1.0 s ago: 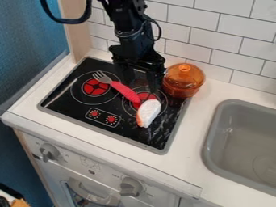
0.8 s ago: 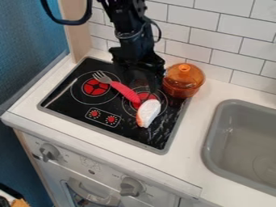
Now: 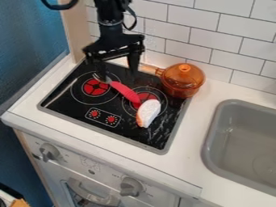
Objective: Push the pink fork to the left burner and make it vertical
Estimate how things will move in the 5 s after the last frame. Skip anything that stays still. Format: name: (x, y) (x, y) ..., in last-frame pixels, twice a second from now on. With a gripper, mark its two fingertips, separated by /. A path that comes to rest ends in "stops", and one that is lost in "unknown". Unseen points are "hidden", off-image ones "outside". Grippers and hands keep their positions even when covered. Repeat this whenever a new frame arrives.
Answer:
pink-handled fork: (118, 87) (118, 87) (118, 87) (112, 84) (106, 80) (98, 75) (77, 66) (84, 77) (85, 84) stops
black robot gripper: (103, 80)/(134, 75) (104, 87)/(127, 76) (104, 92)/(124, 83) (101, 88)/(118, 81) (97, 85)/(112, 79) (91, 81)/(104, 77) (72, 70)/(84, 72) (77, 78)/(87, 83) (78, 84)/(90, 89) (77, 83)/(92, 90) (76, 83)/(97, 92)

